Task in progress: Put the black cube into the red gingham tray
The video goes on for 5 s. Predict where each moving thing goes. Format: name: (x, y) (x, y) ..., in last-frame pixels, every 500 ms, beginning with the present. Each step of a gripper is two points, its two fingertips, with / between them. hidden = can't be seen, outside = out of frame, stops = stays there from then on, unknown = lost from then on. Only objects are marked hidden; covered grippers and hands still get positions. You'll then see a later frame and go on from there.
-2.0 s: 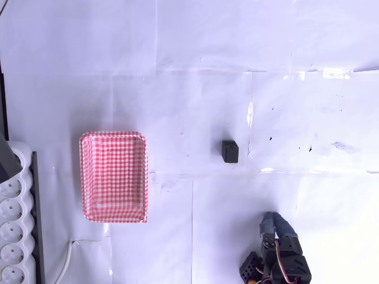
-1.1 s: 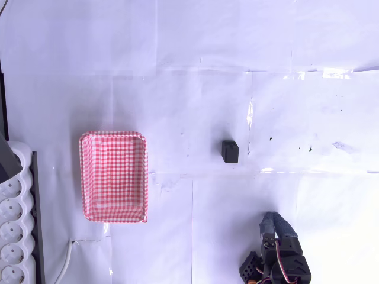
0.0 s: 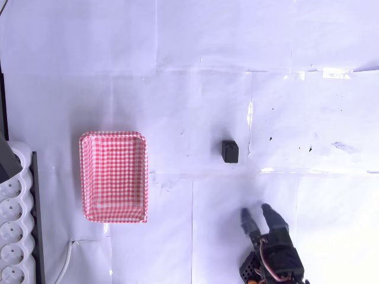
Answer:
black cube: (230, 151) (230, 151) (230, 151) (230, 151) (230, 151) (230, 151) (230, 151) (230, 151) (229, 154) (216, 169) (204, 184)
robot gripper: (244, 209)/(265, 205) (220, 192)/(261, 176) (217, 188)/(260, 172) (211, 183)/(256, 162) (205, 177)/(251, 153) (200, 166)/(246, 140) (196, 159)/(243, 132) (199, 152)/(239, 132) (204, 144)/(234, 134) (194, 162)/(221, 153) (185, 179)/(208, 172)

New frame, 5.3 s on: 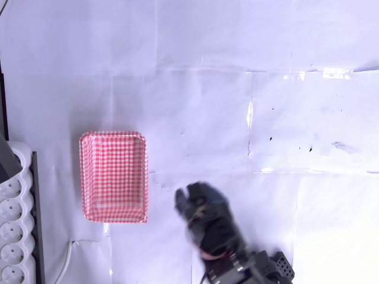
black cube: (197, 193) (153, 187) (119, 180) (111, 182) (105, 183) stops
robot gripper: (179, 190)/(201, 183) (139, 186)/(159, 176) (108, 180)/(126, 168) (93, 203)/(120, 177) (94, 216)/(126, 185) (235, 202)/(249, 196) (271, 200)/(279, 200) (270, 206)/(277, 206) (269, 211)/(275, 211) stops

